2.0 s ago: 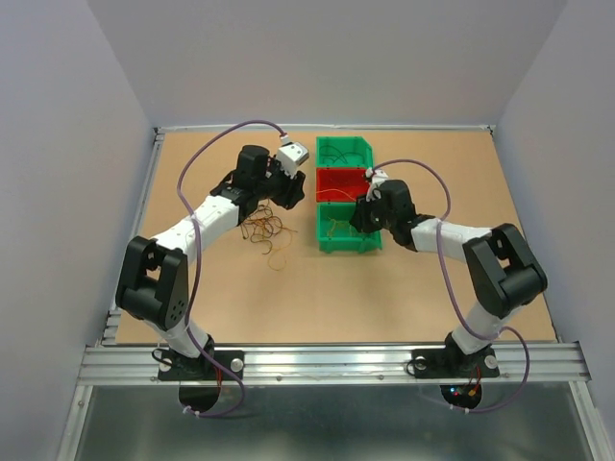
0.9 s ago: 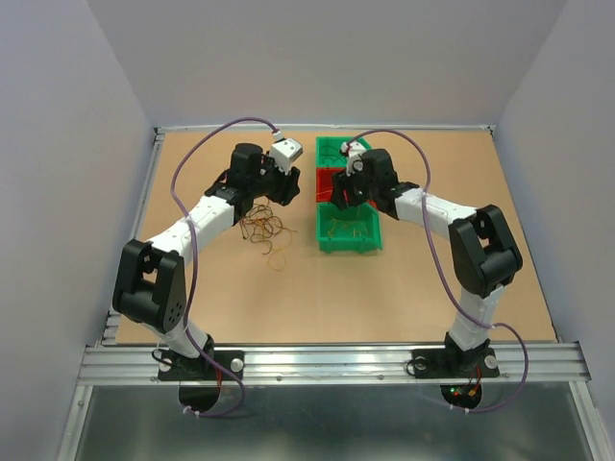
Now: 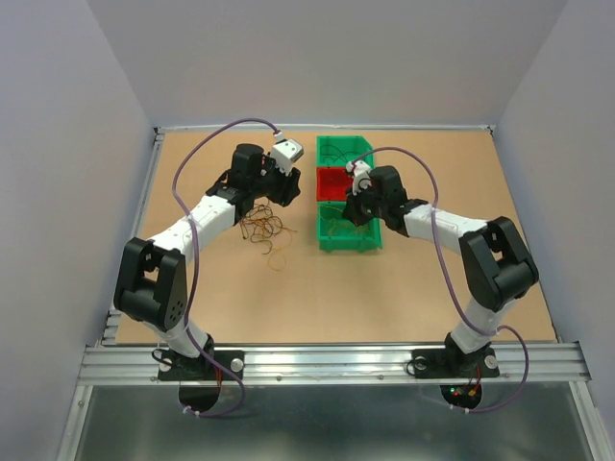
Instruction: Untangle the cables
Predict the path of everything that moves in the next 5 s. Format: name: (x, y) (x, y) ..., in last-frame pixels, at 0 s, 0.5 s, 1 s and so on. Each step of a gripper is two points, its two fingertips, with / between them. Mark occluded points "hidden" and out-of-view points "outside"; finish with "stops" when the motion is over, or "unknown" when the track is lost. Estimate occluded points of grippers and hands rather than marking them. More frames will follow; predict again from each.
long yellow cable: (271, 237) (271, 237) (271, 237) (271, 237) (271, 237) (272, 233) (273, 229) (280, 225) (286, 209) (281, 183) (271, 130)
long dark brown cable: (261, 227) (261, 227) (261, 227) (261, 227) (261, 227) (263, 227) (265, 227) (273, 232) (284, 249) (287, 250) (283, 238)
thin red cable: (259, 224) (259, 224) (259, 224) (259, 224) (259, 224) (261, 223) (263, 222) (274, 228) (284, 243) (288, 240) (284, 217)
robot's left gripper: (289, 182)/(300, 192) (288, 182)/(299, 191) (280, 174)/(295, 186) (265, 183)/(281, 196) (246, 211)/(261, 226) (238, 204)/(255, 218) (240, 209)/(256, 222) (235, 201)/(256, 217) (245, 182)/(269, 205) (260, 173)/(280, 199) (279, 180)/(292, 204)
robot's right gripper: (341, 215)/(341, 215) (342, 224)/(342, 223) (341, 223)/(353, 217) (344, 222)/(366, 212) (333, 233)/(351, 220) (278, 254)/(293, 239) (290, 247)/(290, 247) (291, 212)/(291, 212) (280, 163)/(280, 163) (268, 117)/(268, 117) (267, 71)/(267, 71)

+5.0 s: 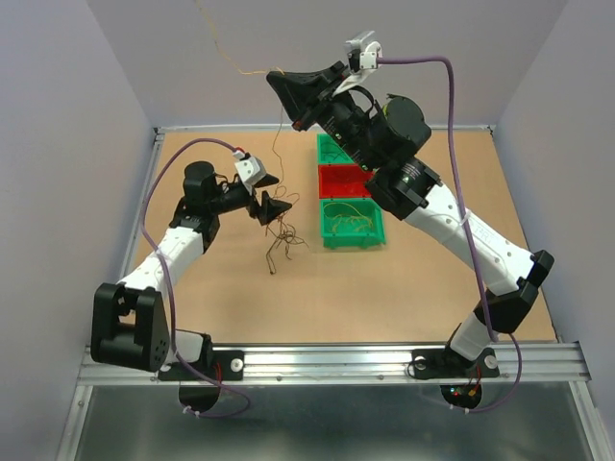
long yellow cable: (271, 130) (299, 105) (341, 92) (384, 79) (367, 125) (358, 131) (371, 151) (366, 188) (349, 200) (344, 207) (342, 212)
long dark brown cable: (283, 238) (281, 230) (280, 227) stops
thin red cable: (284, 217) (262, 200) (235, 198) (209, 195) stops
robot's left gripper: (279, 180)/(292, 204) (252, 177)/(265, 183) (211, 177)/(226, 178) (193, 178)/(208, 177) (194, 175)/(212, 175) (202, 167)/(223, 170) (209, 164)/(231, 170) (219, 164)/(241, 173) (230, 165)/(252, 177) (242, 167)/(263, 181) (247, 169)/(267, 185)
robot's right gripper: (267, 71)/(267, 71) (291, 34)/(291, 34) (348, 35)/(348, 35) (413, 39)/(413, 39) (379, 76)/(379, 76) (365, 99)/(365, 99) (386, 101)/(386, 101) (373, 148)/(373, 148) (348, 171)/(348, 171) (349, 208)/(349, 208) (351, 212)/(351, 212)

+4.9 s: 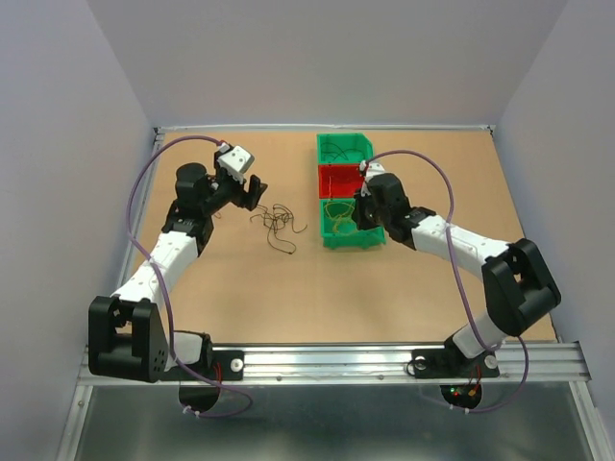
long yellow cable: (342, 211) (341, 215) (344, 218) (347, 221) (346, 221) (344, 226) stops
robot's left gripper: (246, 169)/(267, 184) (250, 171)/(270, 187) (253, 172)/(273, 188) (255, 173)/(275, 190) (259, 174)/(279, 192) (265, 179)/(284, 196) stops
robot's right gripper: (352, 216)/(352, 216) (346, 216)/(346, 216) (343, 222)/(345, 221) (343, 203)/(355, 198) (349, 204)/(353, 203) (337, 232)/(337, 232) (338, 224)/(341, 222) (343, 221)/(357, 214) (342, 213)/(360, 204) (342, 217)/(349, 213) (340, 225)/(340, 225)

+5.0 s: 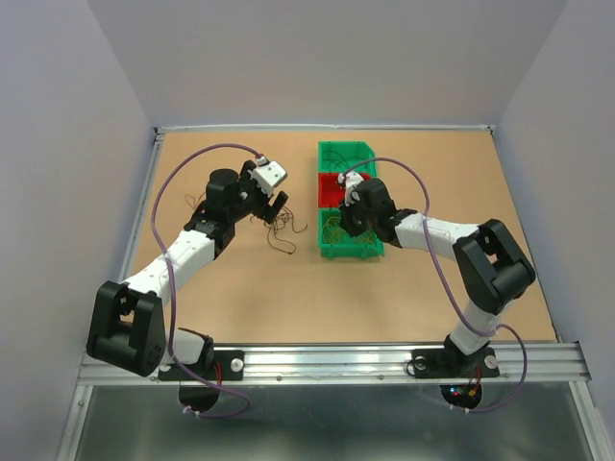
long dark brown cable: (278, 224) (278, 224) (278, 224) (280, 225) (284, 219) (286, 211) (284, 207) (284, 215) (291, 205) (293, 193) (295, 185)
robot's left gripper: (266, 181)/(286, 201) (267, 186)/(286, 206) (269, 194)/(287, 212) (277, 209)/(284, 216) (285, 212)/(285, 212) (287, 199)/(287, 199) (280, 195)/(280, 195) (263, 181)/(284, 201) (258, 184)/(276, 203) (274, 189)/(289, 205) (286, 191)/(288, 193)
robot's right gripper: (340, 225)/(340, 225) (338, 229)/(342, 226) (340, 217)/(360, 208) (349, 216)/(370, 206) (339, 221)/(356, 207) (297, 227)/(308, 210) (282, 224)/(286, 219) (289, 211)/(289, 211) (286, 183)/(286, 183) (283, 176)/(283, 176) (290, 154)/(290, 154)

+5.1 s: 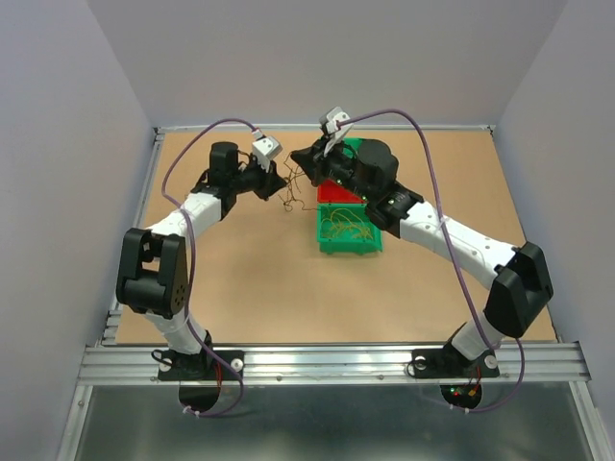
green and red three-compartment bin: (348, 196) (348, 196) (348, 196) (349, 196) (352, 195) (353, 195) (353, 195) (353, 195) (353, 198) (353, 198) (350, 212)
yellow cable: (347, 227) (347, 227) (347, 227) (347, 227) (349, 227) (350, 227) (350, 227) (350, 227) (349, 230) (349, 230) (347, 246)
long yellow cable: (346, 223) (346, 223) (346, 223) (347, 223) (350, 224) (351, 224) (351, 224) (351, 224) (350, 228) (350, 228) (347, 244)
long dark brown cable: (295, 183) (312, 166) (314, 158) (314, 158) (313, 156) (323, 121) (354, 119) (358, 133) (355, 143) (352, 150) (344, 164)
thin black cable: hidden (340, 157) (340, 157) (341, 156) (348, 156) (349, 156) (349, 156) (349, 156) (349, 158) (349, 158) (347, 170)
robot's left gripper: (287, 182)/(287, 182) (293, 135)/(297, 138) (290, 164)/(301, 177) (309, 175)/(317, 185) (311, 179)/(311, 179) (311, 134)/(311, 134) (343, 127)/(343, 127) (356, 139)/(356, 139) (346, 147)/(349, 148) (341, 142)/(349, 148) (315, 135)/(328, 145)
robot's right gripper: (293, 151)/(293, 151) (325, 115)/(325, 115) (321, 121)/(321, 121) (321, 120)/(321, 120) (322, 119)/(322, 119) (346, 110)/(346, 110) (363, 111)/(363, 111) (360, 136)/(360, 136) (359, 161)/(359, 161) (350, 162)/(350, 162) (336, 179)/(336, 179)

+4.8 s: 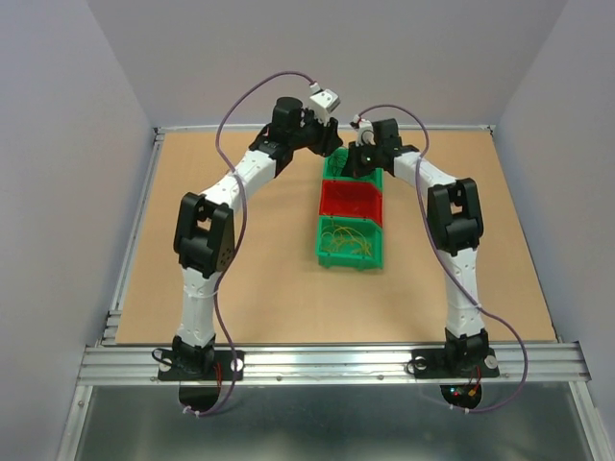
green and red three-compartment bin: (351, 208) (349, 217) (349, 217) (349, 217) (349, 221) (350, 224) (350, 224) (352, 235) (354, 243) stops
yellow cable: (347, 243) (346, 251) (346, 251) (346, 251) (348, 256) (349, 259) (349, 259) (353, 272) (356, 281) stops
long yellow cable: (348, 240) (347, 249) (347, 249) (347, 249) (349, 254) (350, 257) (350, 257) (354, 270) (358, 279) stops
long dark brown cable: (345, 160) (342, 169) (344, 173) (344, 173) (343, 177) (342, 180) (342, 178) (343, 188) (344, 196) stops
thin black cable: (347, 167) (346, 175) (346, 175) (346, 175) (346, 179) (346, 181) (346, 181) (347, 192) (348, 199) stops
robot's left gripper: (332, 135)/(342, 143) (256, 139)/(277, 150) (239, 166)/(264, 179) (228, 160)/(256, 173) (228, 161)/(256, 174) (227, 161)/(254, 173) (226, 162)/(254, 175) stops
robot's right gripper: (341, 175)/(341, 175) (338, 182)/(343, 180) (335, 165)/(353, 158) (329, 149)/(348, 146) (330, 157)/(330, 157) (324, 153)/(324, 153) (326, 149)/(350, 145) (327, 166)/(348, 162) (335, 174)/(335, 174) (329, 154)/(332, 152) (340, 180)/(355, 175)

